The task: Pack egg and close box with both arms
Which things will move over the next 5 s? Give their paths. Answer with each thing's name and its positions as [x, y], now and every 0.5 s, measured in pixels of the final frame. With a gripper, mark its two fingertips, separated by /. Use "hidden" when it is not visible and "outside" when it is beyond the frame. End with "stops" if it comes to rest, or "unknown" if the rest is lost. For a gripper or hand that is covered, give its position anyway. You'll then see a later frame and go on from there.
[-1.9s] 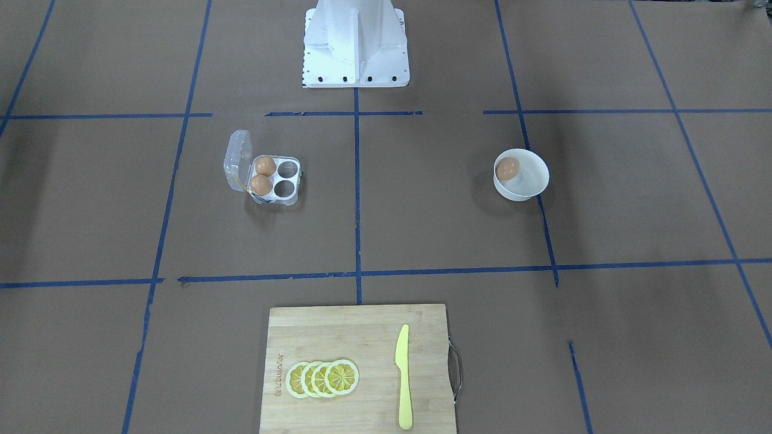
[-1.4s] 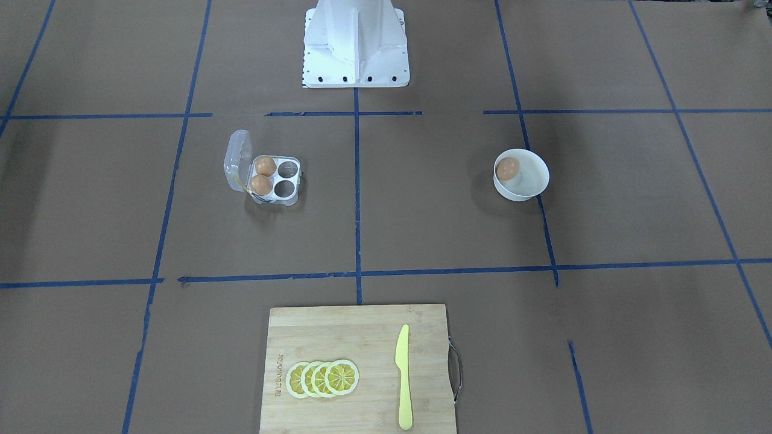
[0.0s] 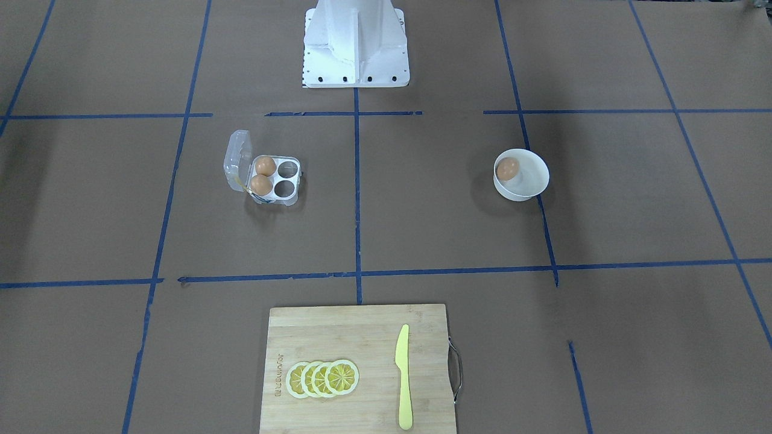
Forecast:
robot's left gripper: outside outside outside/[771, 159] [694, 192]/[654, 167] [578, 184]/[552, 155] [550, 178]/[527, 150] [536, 179]/[515, 153] [528, 182]/[510, 159] [525, 182]/[508, 160] [521, 184]/[504, 162] [519, 186]/[502, 165]

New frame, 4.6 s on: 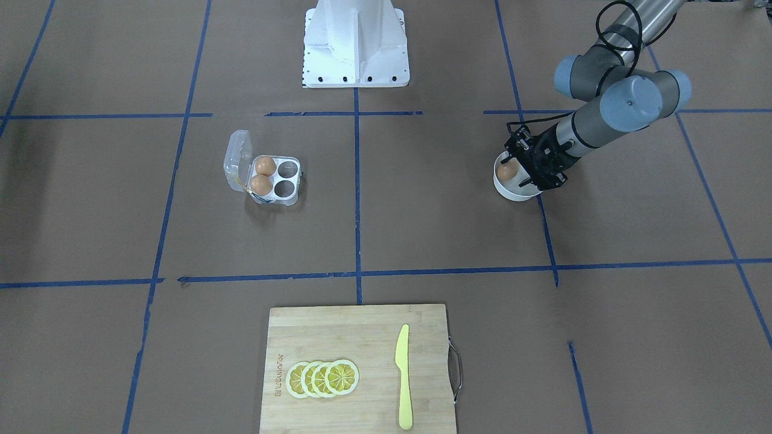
brown egg: [508, 169] [509, 170] [509, 171] [510, 172] [494, 173] [478, 175] [373, 161] [294, 152] [275, 153] [275, 158] [278, 162]
robot's left gripper: [520, 185]/[504, 164] [518, 186]/[502, 165] [518, 185]/[502, 165] [517, 182]/[505, 166] [526, 185]/[513, 169] [500, 186]/[485, 171] [379, 167]/[363, 152] [293, 158]/[275, 145] [284, 162]/[266, 149] [283, 169]/[265, 156] [283, 171]/[264, 157]

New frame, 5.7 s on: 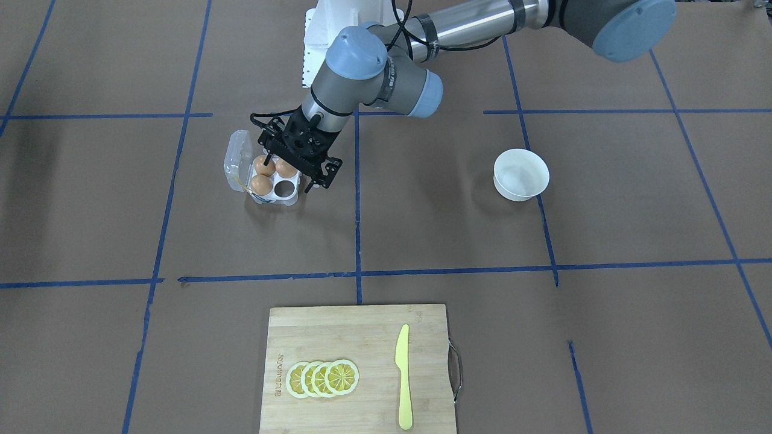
robot's left gripper: [304, 192]/[267, 166] [386, 219]/[350, 192] [461, 241]/[422, 213] [488, 252]/[446, 224] [503, 258]/[459, 230] [554, 259]/[510, 230] [682, 278]/[629, 251] outside outside outside outside
robot's right gripper: outside outside [104, 189]/[61, 190] [232, 183]/[193, 182] [311, 166]/[270, 163] [229, 169]/[187, 163] [20, 197]/outside outside outside outside outside

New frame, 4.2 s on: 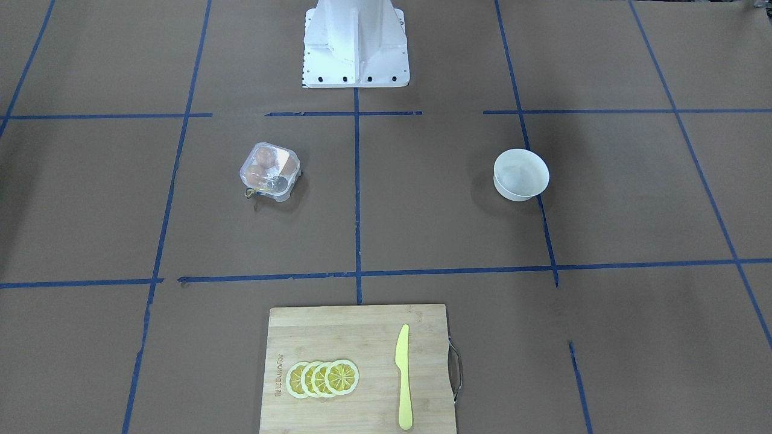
robot's left gripper: outside outside outside outside/[765, 142] outside/[767, 137] outside/[769, 140] outside/[771, 146] stops

